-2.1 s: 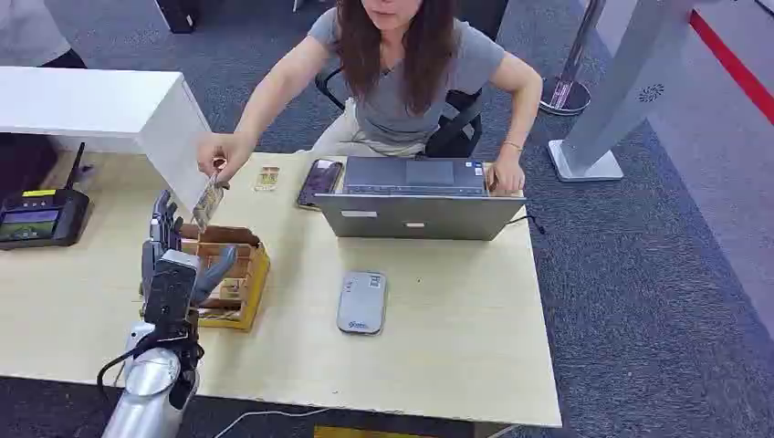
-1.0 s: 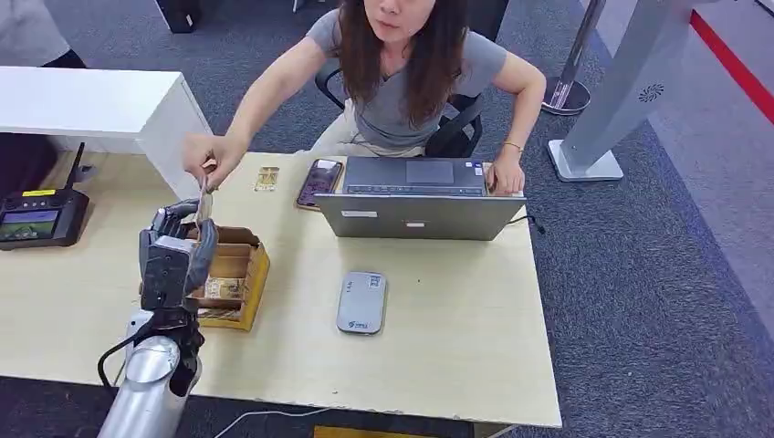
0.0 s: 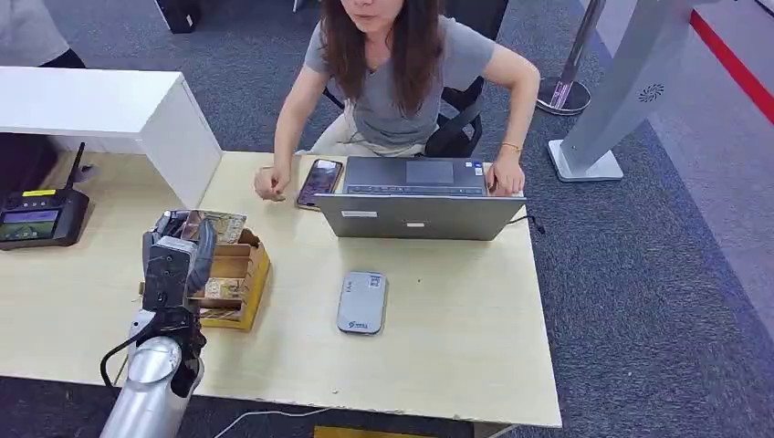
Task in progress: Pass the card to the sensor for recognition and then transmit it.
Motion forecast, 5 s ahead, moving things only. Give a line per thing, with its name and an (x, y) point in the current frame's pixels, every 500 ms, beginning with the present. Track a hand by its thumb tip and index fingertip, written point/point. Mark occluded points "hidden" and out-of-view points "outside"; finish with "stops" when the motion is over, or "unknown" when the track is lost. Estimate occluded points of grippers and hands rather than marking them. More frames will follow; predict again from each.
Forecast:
clear patterned card: (215, 227) (232, 232) (249, 236) (260, 252) (267, 258) (278, 252) (295, 246) (296, 256) (298, 265) (298, 272) (298, 278)
grey card reader: (362, 302) (362, 302) (362, 302) (362, 302) (362, 302) (343, 304) (312, 306) stops
grey laptop: (418, 200) (418, 192) (417, 185) stops
robot hand: (207, 221)/(193, 215) (224, 226)/(210, 220) (241, 230)/(226, 224) (252, 246)/(239, 240) (259, 250)/(247, 244) (270, 245)/(259, 238) (285, 240)/(273, 231) (287, 248)/(276, 241) (289, 257)/(279, 251) (290, 266)/(280, 259) (290, 272)/(280, 264)
human hand on the left: (276, 194)/(282, 198) (278, 194)/(281, 200) (279, 194)/(279, 201) (294, 199)/(285, 215) (350, 249)/(335, 264) (362, 277)/(343, 288) (328, 272)/(305, 284) (296, 241)/(284, 249) (271, 215)/(267, 221) (279, 219)/(271, 228) (320, 242)/(294, 265)
human hand on the right: (490, 185)/(498, 196) (464, 154)/(470, 171) (438, 123)/(441, 145) (480, 146)/(497, 167) (506, 172)/(527, 196) (505, 180)/(522, 205) (505, 180)/(520, 207) stops

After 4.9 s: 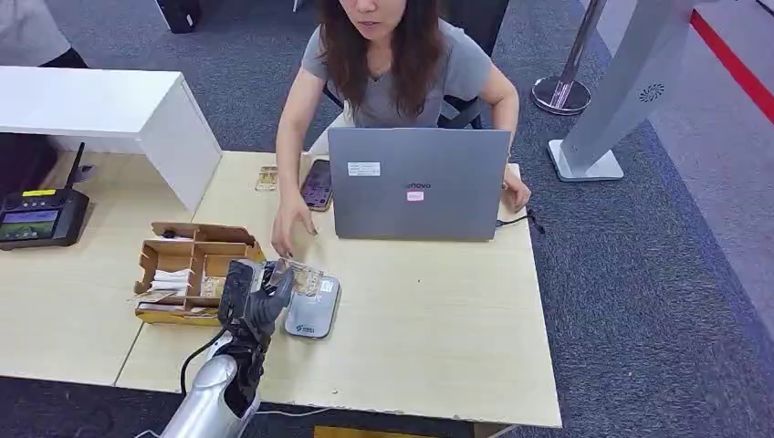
clear patterned card: (298, 277) (298, 279) (298, 279) (305, 277) (312, 281) (317, 291) (315, 290) (296, 279) (258, 260) (220, 240) (195, 224)
grey card reader: (312, 306) (321, 312) (348, 310) stops
robot hand: (290, 272)/(279, 264) (290, 272)/(281, 264) (290, 271)/(281, 264) (297, 270)/(286, 264) (304, 274)/(293, 268) (310, 283)/(299, 277) (308, 284)/(298, 277) (288, 273)/(278, 267) (251, 254)/(239, 249) (213, 235)/(200, 232) (188, 219)/(174, 217)
human hand on the left: (313, 232)/(290, 255) (346, 283)/(310, 305) (368, 277)/(348, 307) (313, 236)/(304, 250) (289, 219)/(286, 227) (288, 219)/(287, 226) (288, 219)/(287, 226) (281, 217)/(278, 224) (265, 211)/(257, 219) (249, 204)/(235, 215) (231, 204)/(217, 209)

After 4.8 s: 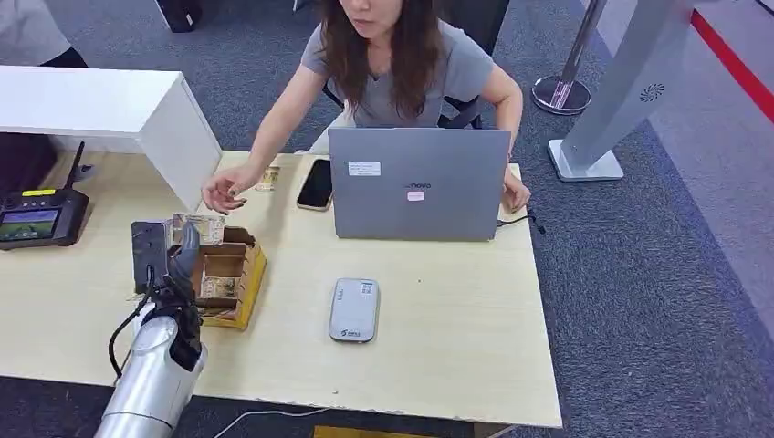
clear patterned card: (197, 229) (191, 218) (187, 196) (193, 173) (223, 152) (252, 149) (264, 158) (272, 163) (277, 172) (280, 177) (283, 181)
robot hand: (190, 224)/(177, 221) (185, 213)/(171, 209) (179, 191)/(164, 189) (183, 179)/(156, 169) (198, 186)/(145, 158) (201, 202)/(140, 157) (196, 224)/(147, 154) (159, 234)/(127, 153) (155, 273)/(134, 185) (177, 327)/(157, 243) (183, 354)/(157, 273)
human hand on the left: (239, 201)/(223, 212) (218, 209)/(208, 205) (212, 189)/(203, 183) (217, 167)/(208, 161) (243, 149)/(232, 144) (264, 145)/(254, 143) (275, 151)/(264, 152) (280, 155)/(269, 157) (284, 160)/(272, 163) (287, 163)/(275, 167) (288, 165)/(278, 169)
human hand on the right: (504, 183)/(514, 208) (504, 183)/(514, 208) (504, 183)/(514, 208) (504, 183)/(514, 208) (505, 181)/(515, 205) (505, 166)/(508, 188) (506, 145)/(489, 166) (512, 170)/(492, 192) (515, 180)/(493, 203) (448, 150)/(434, 168) (381, 128)/(374, 139)

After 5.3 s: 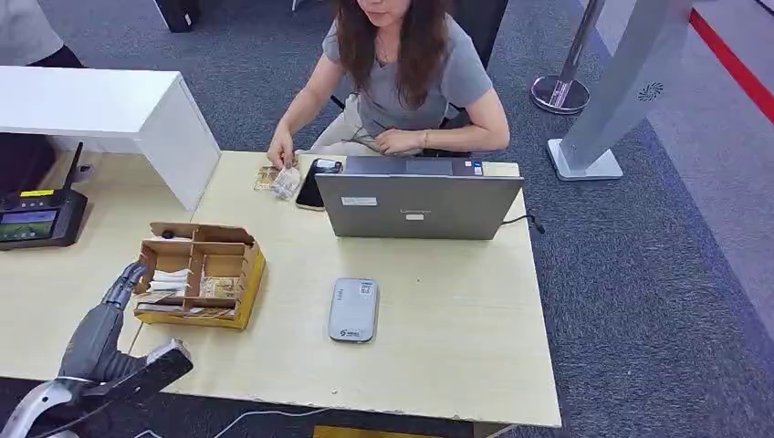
clear patterned card: (285, 183) (284, 181) (280, 180) (266, 180) (246, 180) (226, 179) stops
small gold card: (267, 178) (267, 178) (264, 178) (253, 177) (237, 176) (220, 175) stops
yellow cardboard box with dividers: (200, 276) (200, 276) (200, 276) (200, 276) (200, 276) (200, 276) (200, 276) (200, 276) (200, 276) (195, 287) (181, 303)
gold patterned card: (206, 312) (206, 312) (206, 312) (206, 312) (206, 312) (206, 312) (206, 312) (206, 312) (206, 312) (200, 322) (200, 328)
robot hand: (177, 347)/(143, 263) (193, 337)/(164, 256) (207, 324)/(185, 243) (206, 322)/(190, 242) (200, 331)/(192, 250) (195, 340)/(193, 258) (189, 349)/(192, 268) (199, 361)/(209, 283) (202, 362)/(211, 292) (198, 343)/(202, 307) (199, 332)/(200, 317)
human hand on the left: (288, 165)/(279, 169) (283, 164)/(275, 168) (282, 169)/(269, 176) (274, 178)/(257, 188) (255, 177)/(239, 186) (236, 177)/(221, 184) (238, 175)/(221, 183) (238, 173)/(222, 183) (238, 173)/(223, 183) (238, 173)/(223, 183) (240, 188)/(222, 196)
human hand on the right: (381, 136)/(374, 146) (402, 146)/(395, 156) (411, 144)/(403, 156) (410, 138)/(403, 151) (411, 127)/(405, 140) (411, 117)/(406, 129) (497, 228)/(508, 245) (511, 252)/(529, 272) stops

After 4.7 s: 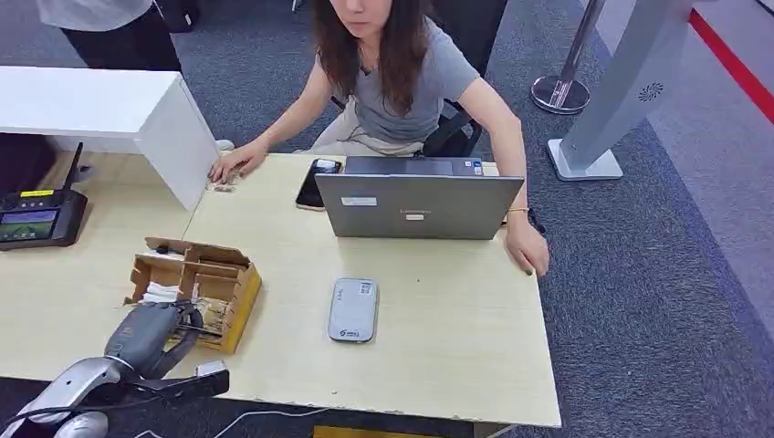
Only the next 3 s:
yellow cardboard box with dividers: (192, 294) (173, 310) (175, 308) (181, 303) (198, 284) stops
gold patterned card: (196, 329) (202, 328) (205, 323) (209, 314) (217, 290) (219, 273) (205, 261)
robot hand: (196, 332)/(197, 316) (201, 333)/(202, 317) (205, 327)/(205, 312) (210, 318)/(208, 302) (217, 293)/(213, 278) (215, 277)/(211, 262) (190, 265)/(184, 254)
human hand on the left: (238, 173)/(223, 183) (242, 197)/(221, 206) (223, 227)/(204, 234) (213, 249)/(195, 253) (234, 238)/(219, 240) (244, 237)/(231, 238) (269, 214)/(268, 219)

